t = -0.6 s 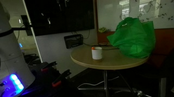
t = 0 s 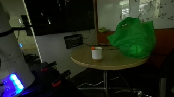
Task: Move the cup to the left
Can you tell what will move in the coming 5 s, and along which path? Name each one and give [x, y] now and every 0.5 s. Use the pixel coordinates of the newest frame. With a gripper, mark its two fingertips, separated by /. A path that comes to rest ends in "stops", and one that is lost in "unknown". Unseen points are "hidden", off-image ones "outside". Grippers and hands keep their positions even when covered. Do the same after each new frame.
white cup with tan base: [97, 54] [97, 54] [97, 54] [97, 54] [97, 54] [97, 54] [97, 54] [96, 53] [96, 51] [91, 49] [85, 47]
gripper: [69, 8]/[63, 11] [80, 16]/[75, 18] [91, 30]/[87, 30] [96, 40]/[93, 39] [97, 45]/[95, 44] [97, 48]/[94, 46] [96, 50]/[94, 49] [96, 50]/[96, 50] [96, 49]/[95, 49] [89, 44]/[89, 44] [84, 43]/[83, 43]

